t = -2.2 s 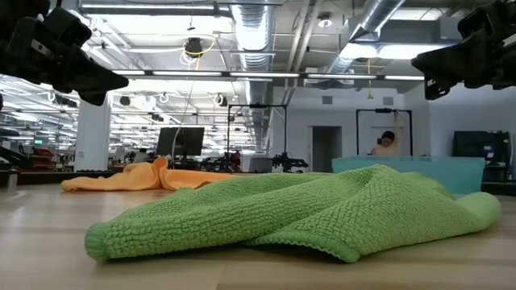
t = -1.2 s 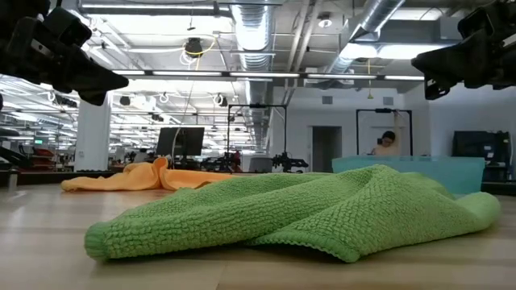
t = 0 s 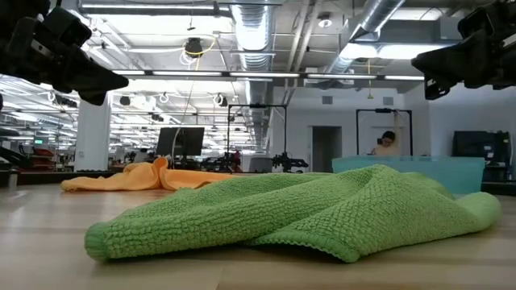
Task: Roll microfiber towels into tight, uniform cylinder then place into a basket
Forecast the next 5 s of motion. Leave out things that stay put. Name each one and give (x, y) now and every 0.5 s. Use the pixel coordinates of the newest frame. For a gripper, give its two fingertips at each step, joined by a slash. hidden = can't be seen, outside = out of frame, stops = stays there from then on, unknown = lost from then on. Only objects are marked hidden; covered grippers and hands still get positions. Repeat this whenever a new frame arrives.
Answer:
robot's left gripper: (127, 85)/(127, 85) (129, 76)/(129, 76) (130, 73)/(129, 71) (138, 84)/(133, 76) (132, 11)/outside (152, 9)/(150, 2) (163, 27)/(160, 20) (156, 50)/(147, 40) (132, 99)/(125, 98) (111, 147)/(110, 152) (98, 177)/(99, 188)

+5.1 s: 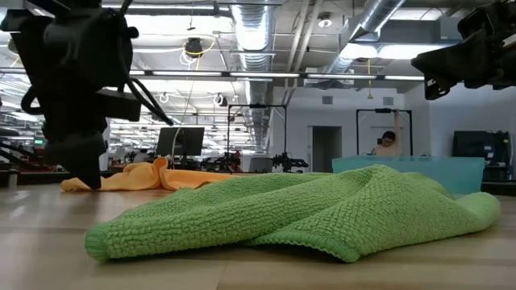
orange microfiber towel: (161, 178) (161, 178) (156, 177) (152, 176) (140, 169) (140, 164) stops
robot's left gripper: (98, 179)/(99, 190) (95, 190)/(95, 200) (95, 195)/(95, 196) (97, 173)/(97, 173) (99, 133)/(99, 133) (119, 118)/(119, 118) (119, 119)/(119, 119) (116, 120)/(116, 120) (113, 122)/(113, 122) (122, 121)/(122, 121) (118, 123)/(118, 123)
robot's right gripper: (417, 59)/(411, 63) (417, 60)/(411, 64) (417, 60)/(411, 64) (417, 60)/(411, 64) (417, 59)/(411, 65) (415, 22)/(410, 28) outside (365, 24)/(363, 29) (341, 62)/(340, 65) (317, 52)/(314, 60) (272, 96)/(272, 98)

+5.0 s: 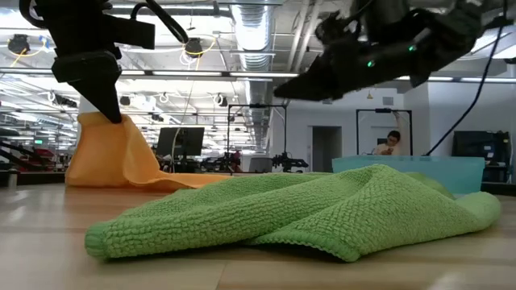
orange microfiber towel: (140, 164) (140, 164) (140, 164) (140, 164) (140, 164) (143, 163) (169, 153) (226, 98) (226, 89) (229, 82) (236, 84)
robot's left gripper: (118, 123)/(118, 123) (118, 123)/(118, 123) (118, 123)/(118, 123) (116, 124)/(116, 124) (117, 123)/(117, 123) (126, 119)/(126, 119) (135, 93)/(135, 93) (159, 17)/(159, 17) outside outside outside
robot's right gripper: (272, 96)/(272, 98) (255, 154)/(255, 152) (258, 183)/(259, 177) (264, 191)/(264, 184) (266, 190)/(266, 184) (268, 189)/(268, 189) (276, 122)/(276, 122) (297, 9)/(297, 9) outside (317, 18)/(317, 19) outside

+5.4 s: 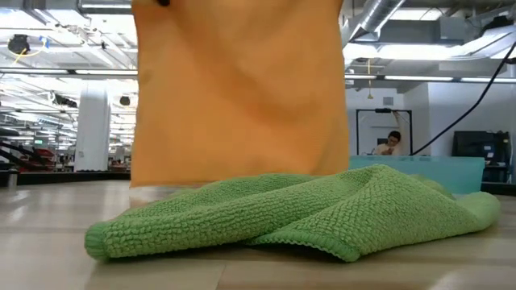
orange microfiber towel: (240, 92) (232, 116) (224, 141) (219, 155) (217, 163) (214, 170) (213, 176) (213, 180) stops
robot's left gripper: (164, 6)/(164, 6) (173, 19)/(173, 19) (159, 93)/(159, 93) (159, 133)/(159, 133) (144, 156)/(144, 156) (143, 159)/(143, 159) (143, 159)/(143, 159) (135, 159)/(135, 160) (135, 159)/(136, 160) (138, 159)/(139, 161) (182, 158)/(183, 159)
robot's right gripper: outside (327, 18)/(328, 18) (308, 103)/(308, 103) (301, 142)/(301, 142) (303, 163)/(303, 163) (304, 165)/(304, 165) (305, 167)/(305, 167) (305, 167)/(305, 167) (306, 170)/(306, 166) (319, 175)/(319, 169) (323, 122)/(324, 120)

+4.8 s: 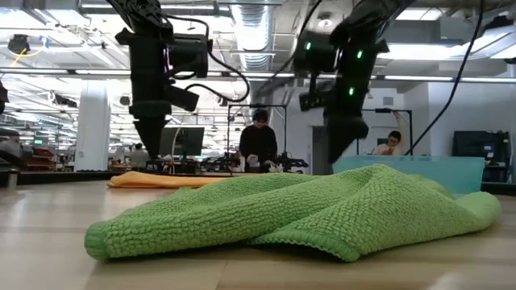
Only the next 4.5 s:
orange microfiber towel: (213, 181) (213, 181) (213, 181) (213, 181) (213, 181) (213, 181) (213, 181) (213, 181) (211, 182) (197, 184)
green microfiber towel: (305, 214) (305, 214) (305, 214) (338, 211) (393, 205) (426, 201) (428, 200) (429, 200) (451, 196) (451, 196)
robot's left gripper: (157, 159)/(157, 160) (200, 162)/(201, 163) (181, 175)/(182, 177) (181, 174)/(183, 176) (180, 174)/(182, 176) (181, 173)/(182, 175) (172, 169)/(173, 172) (150, 181)/(151, 181) (129, 197)/(130, 197) (193, 152)/(191, 147)
robot's right gripper: (328, 159)/(328, 155) (335, 95)/(336, 95) (320, 114)/(320, 116) (348, 189)/(346, 190) (423, 204)/(422, 202) (457, 179)/(457, 176) (340, 172)/(340, 172) (385, 207)/(384, 205) (469, 184)/(466, 182) (419, 118)/(418, 119)

